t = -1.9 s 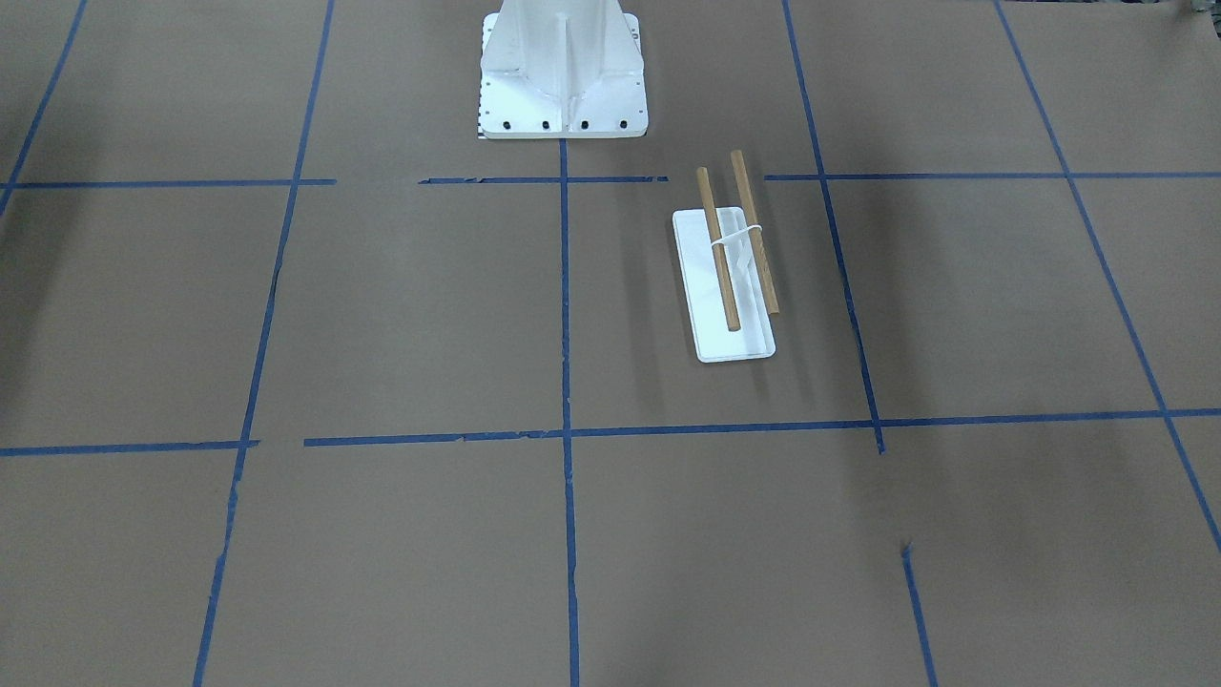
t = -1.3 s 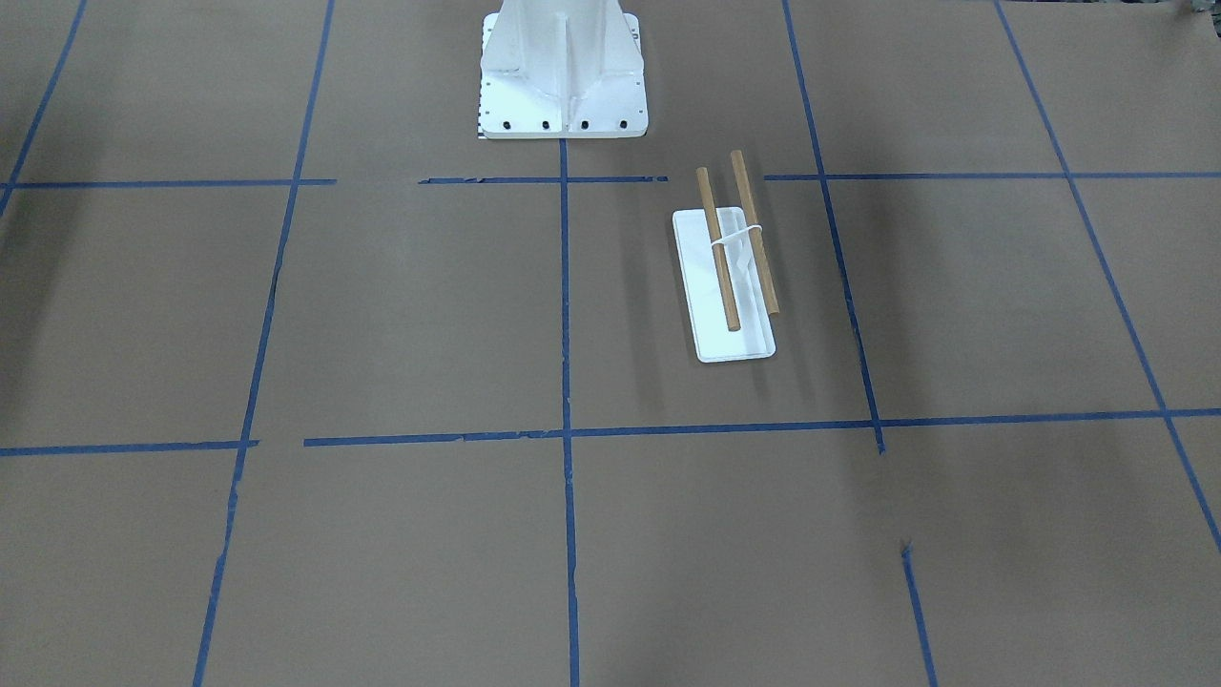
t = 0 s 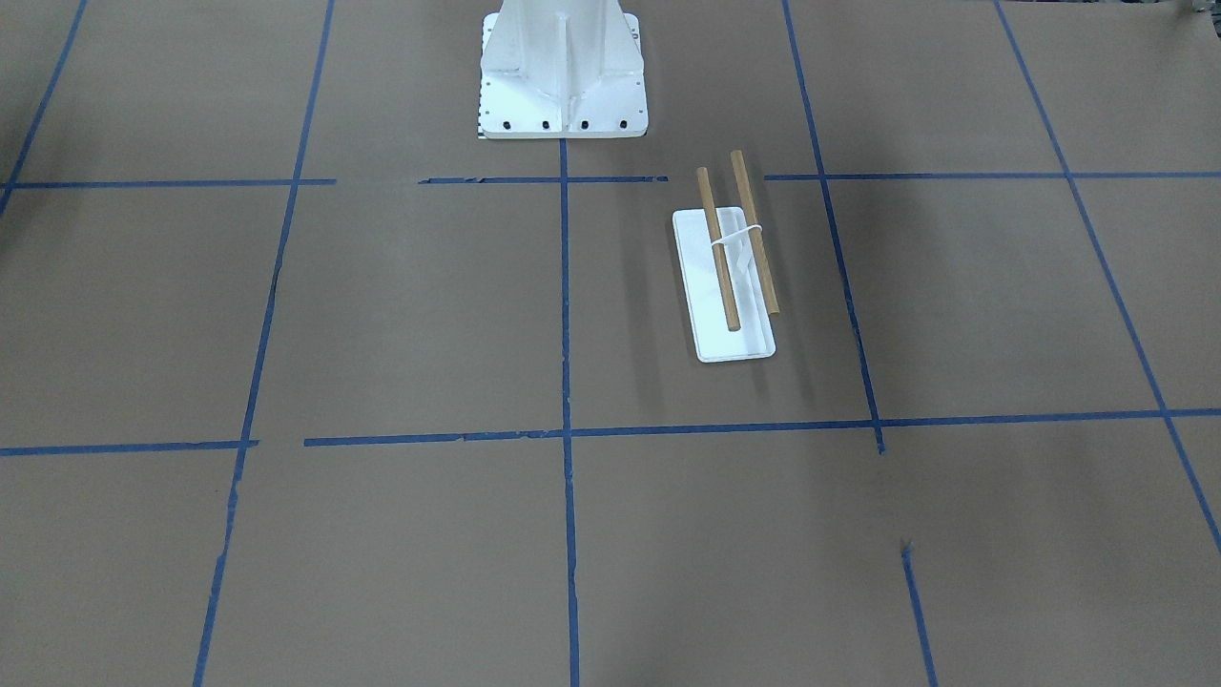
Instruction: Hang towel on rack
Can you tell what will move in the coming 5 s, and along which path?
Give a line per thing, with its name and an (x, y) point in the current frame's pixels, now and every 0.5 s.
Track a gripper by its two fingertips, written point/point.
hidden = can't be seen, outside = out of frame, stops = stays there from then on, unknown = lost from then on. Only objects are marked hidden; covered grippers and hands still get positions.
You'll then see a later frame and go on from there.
robot's left gripper: outside outside outside outside outside outside outside outside outside/(1202, 309) (1008, 339)/(934, 321) (798, 285)/(742, 270)
robot's right gripper: outside outside outside outside outside outside outside outside outside (127, 308)/(122, 312) (343, 264)/(338, 268)

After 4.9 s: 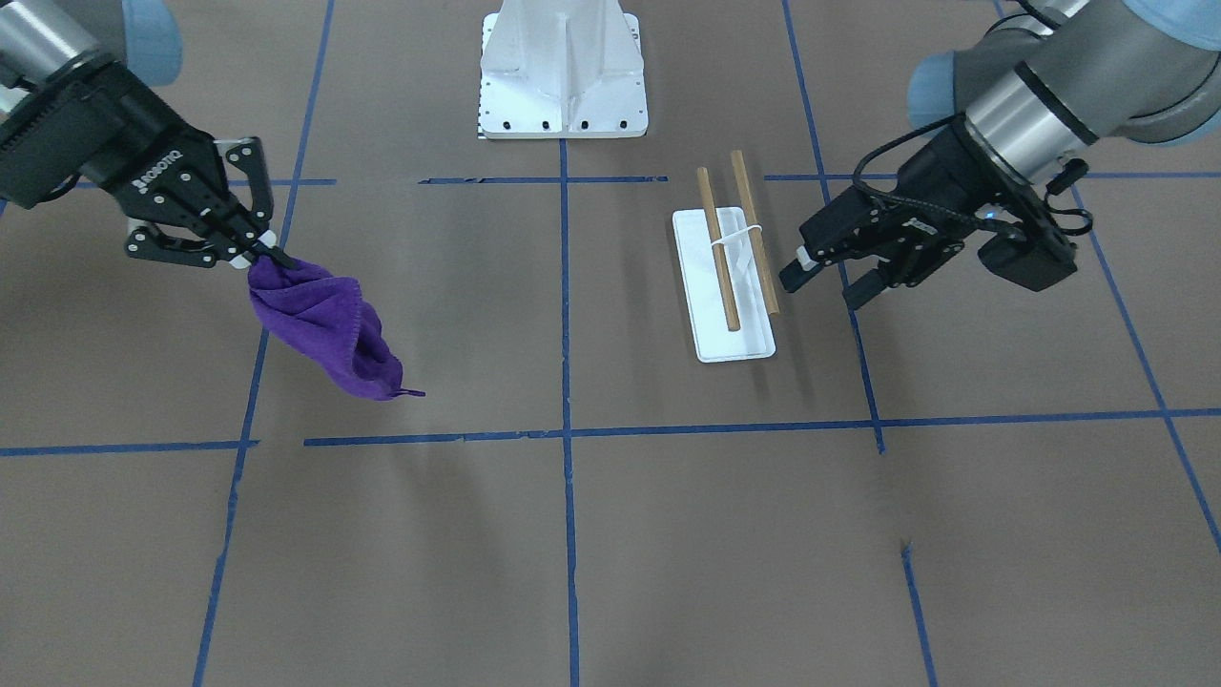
purple towel: (328, 326) (422, 302) (515, 279) (525, 260) (521, 263) (523, 274) (529, 287) (562, 318) (548, 300) (534, 281) (567, 244)
robot's left gripper: (845, 303)/(787, 286) (695, 253)/(635, 238) (608, 231)/(543, 214) (581, 239)/(513, 223) (561, 239)/(510, 227) (532, 234)/(529, 234) (532, 233)/(531, 233) (532, 232)/(531, 232) (526, 225)/(525, 224) (512, 193)/(511, 192) (512, 154)/(510, 154)
robot's right gripper: (290, 273)/(285, 277) (449, 241)/(445, 244) (496, 220)/(492, 224) (503, 198)/(499, 202) (504, 197)/(500, 200) (505, 196)/(501, 200) (504, 195)/(495, 204) (506, 162)/(447, 219) (431, 120)/(355, 171) (310, 155)/(216, 179) (131, 182)/(19, 205)

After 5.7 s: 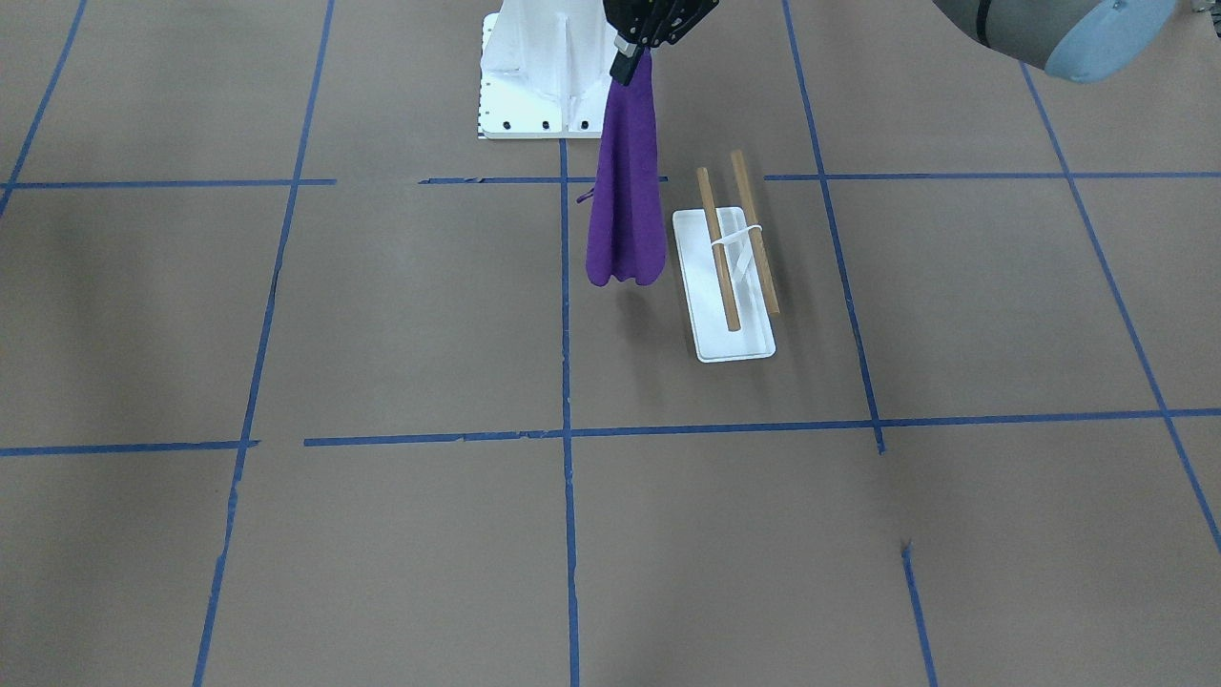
purple towel: (626, 187) (676, 198) (719, 209) (745, 218) (746, 228) (729, 239) stops
robot's left gripper: (622, 84)/(621, 84) (691, 91)/(690, 91) (791, 141)/(790, 142) (880, 177)/(879, 178) (892, 197)/(887, 200) (913, 181)/(862, 211) (930, 202)/(857, 227) (1025, 269)/(940, 280) (1195, 300)/(1102, 300) outside outside

